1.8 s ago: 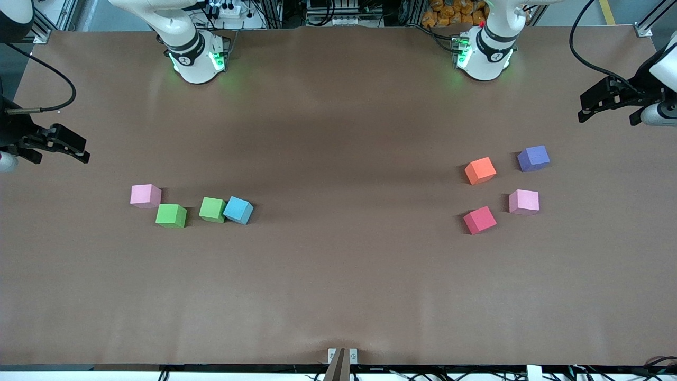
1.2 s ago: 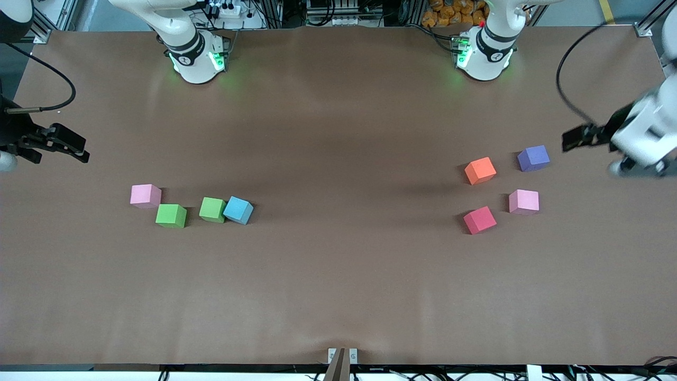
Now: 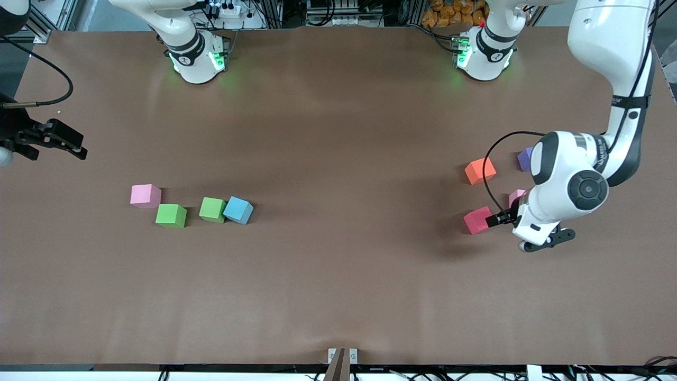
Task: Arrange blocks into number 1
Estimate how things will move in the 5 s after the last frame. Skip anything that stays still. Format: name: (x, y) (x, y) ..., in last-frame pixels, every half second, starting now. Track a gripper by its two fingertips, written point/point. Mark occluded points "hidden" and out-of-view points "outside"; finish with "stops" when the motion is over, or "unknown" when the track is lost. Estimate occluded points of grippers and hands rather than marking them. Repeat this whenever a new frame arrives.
red block: (479, 220) (479, 220) (479, 220) (474, 220) (470, 219) (468, 219) hidden hidden hidden (327, 107) (327, 107)
robot's left gripper: (492, 223)/(521, 213) (480, 231)/(505, 219) (468, 231)/(493, 219) (467, 229)/(491, 217) (469, 224)/(485, 216) (436, 213)/(453, 207) (369, 171)/(386, 167) (333, 135)/(350, 133) (323, 120)/(339, 119) (319, 106)/(334, 107) (313, 108)/(337, 106)
robot's right gripper: (40, 156)/(84, 155) (42, 158)/(86, 157) (44, 160)/(87, 159) (67, 177)/(108, 176) (99, 208)/(135, 210) (124, 226)/(155, 231) (137, 232)/(166, 235) (141, 230)/(170, 229) (148, 222)/(175, 222) (151, 220)/(178, 220) (154, 215)/(181, 214)

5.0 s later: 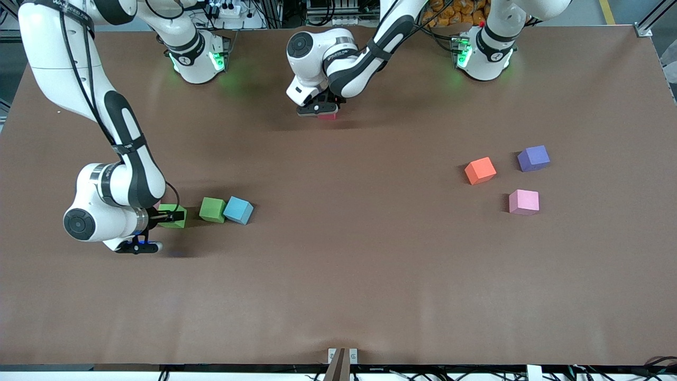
green block: (171, 216) (169, 215) (164, 219) (211, 205) (261, 189) (298, 157) (329, 129) (327, 127) (326, 124) stops
robot's left gripper: (313, 108)/(337, 106) (310, 121)/(336, 117) (341, 169)/(368, 158) (431, 219)/(456, 203) (470, 209)/(496, 195) (467, 188)/(491, 175) (471, 181)/(495, 168) (474, 180)/(498, 167) (472, 180)/(496, 167) (468, 178)/(492, 166) (470, 177)/(486, 169)
robot's right gripper: (154, 215)/(181, 214) (161, 212)/(179, 213) (157, 215)/(174, 215) (156, 212)/(176, 213) (249, 183)/(268, 185) (305, 153)/(322, 155) (320, 127)/(337, 128) (315, 124)/(331, 125) stops

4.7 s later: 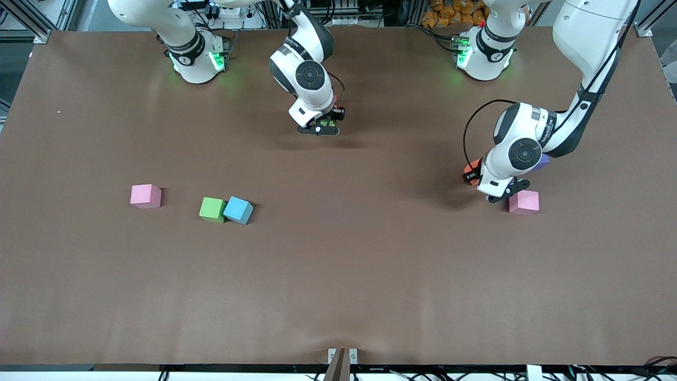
orange block: (478, 171) (479, 176) (458, 187) (436, 197) (424, 200) hidden hidden (334, 159) (331, 154) (329, 147) (329, 142)
robot's left gripper: (469, 177)/(487, 168) (471, 182)/(487, 174) (457, 198)/(474, 191) (425, 203)/(441, 196) (413, 203)/(430, 196) (384, 193)/(402, 188) (343, 173)/(362, 172) (325, 162)/(343, 161) (318, 155)/(335, 153) (319, 146)/(336, 144) (319, 141)/(336, 140)
robot's right gripper: (317, 120)/(333, 120) (319, 119)/(334, 119) (319, 116)/(337, 116) (316, 116)/(341, 116) (307, 125)/(334, 127) (227, 160)/(257, 161) (155, 168)/(191, 168) (94, 169)/(134, 169) (70, 174)/(112, 173) stops

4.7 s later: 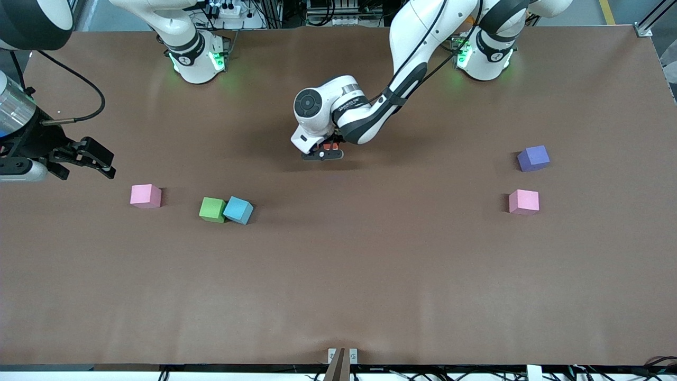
robot's left gripper: (319, 144)/(336, 142) (319, 140)/(336, 139) (314, 137)/(339, 134) (312, 139)/(337, 135) (328, 162)/(355, 153) (376, 201)/(401, 185) (431, 216)/(455, 200) (471, 217)/(497, 204) (507, 213)/(536, 207) (510, 206)/(540, 203) (516, 203)/(546, 201)
robot's right gripper: (69, 176)/(111, 175) (71, 177)/(113, 176) (68, 178)/(110, 178) (70, 180)/(111, 179) (86, 191)/(125, 192) (113, 201)/(147, 205) (127, 207)/(160, 210) (131, 210)/(162, 208) (116, 205)/(146, 197) (122, 195)/(148, 189) (117, 191)/(144, 187)

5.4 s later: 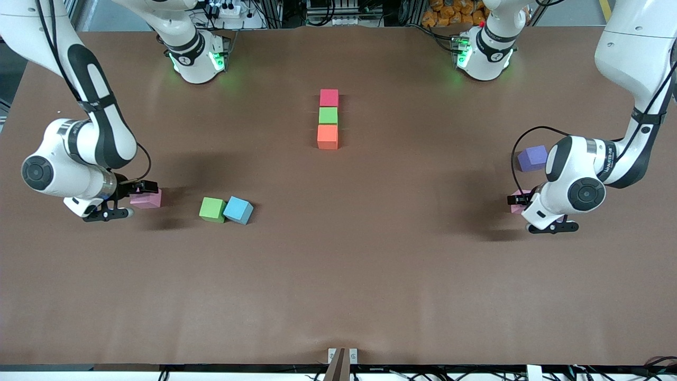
pink block: (145, 196) (145, 196) (145, 196) (144, 196) (143, 196) (203, 185) (275, 174) (296, 169) (314, 165) (327, 161) (328, 159)
pink block: (524, 201) (524, 201) (525, 202) (527, 203) (528, 204) (531, 209) (523, 215) (517, 216) (511, 216) (506, 217) (502, 218)
robot's left gripper: (515, 201)/(545, 199) (513, 201)/(542, 198) (517, 201)/(537, 200) (518, 203)/(538, 201) (519, 204)/(538, 202) (522, 208)/(541, 206) (514, 214)/(534, 211) (504, 215)/(522, 211) (498, 216)/(517, 212) stops
robot's right gripper: (128, 193)/(155, 190) (127, 195)/(154, 193) (133, 199)/(159, 196) (139, 198)/(156, 196) (133, 199)/(152, 197) (191, 185)/(212, 186) (270, 171)/(289, 175) (310, 171)/(328, 175) (318, 168)/(336, 171) (316, 159)/(334, 161) (316, 158)/(334, 160)

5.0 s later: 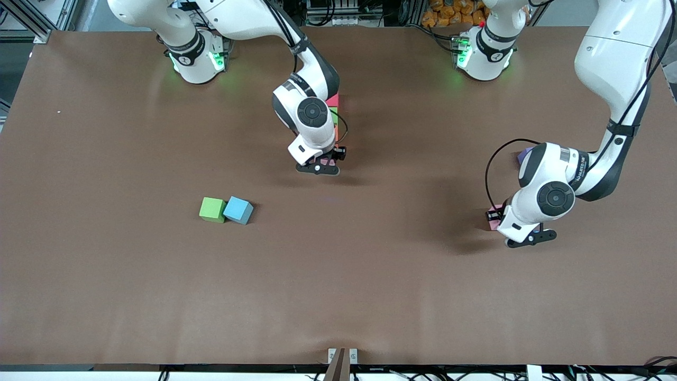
pink block: (502, 218) (501, 219) (496, 220) (485, 221) (455, 215) (415, 205) (374, 196) (353, 188) (346, 183) (338, 177) (335, 174)
robot's left gripper: (493, 217)/(512, 212) (490, 218)/(508, 213) (488, 220)/(506, 215) (476, 220)/(494, 214) (451, 219)/(469, 212) (399, 208)/(417, 204) (351, 190)/(370, 188) (331, 183)/(348, 179) (324, 178)/(341, 175) (321, 175)/(338, 172) (320, 173)/(337, 170)
robot's right gripper: (316, 158)/(334, 160) (316, 158)/(334, 159) (317, 156)/(336, 156) (313, 155)/(339, 156) (297, 157)/(325, 160) (224, 170)/(256, 172) (147, 174)/(186, 174) (88, 166)/(133, 165) (60, 169)/(106, 167) (49, 170)/(93, 169) (38, 176)/(82, 173)

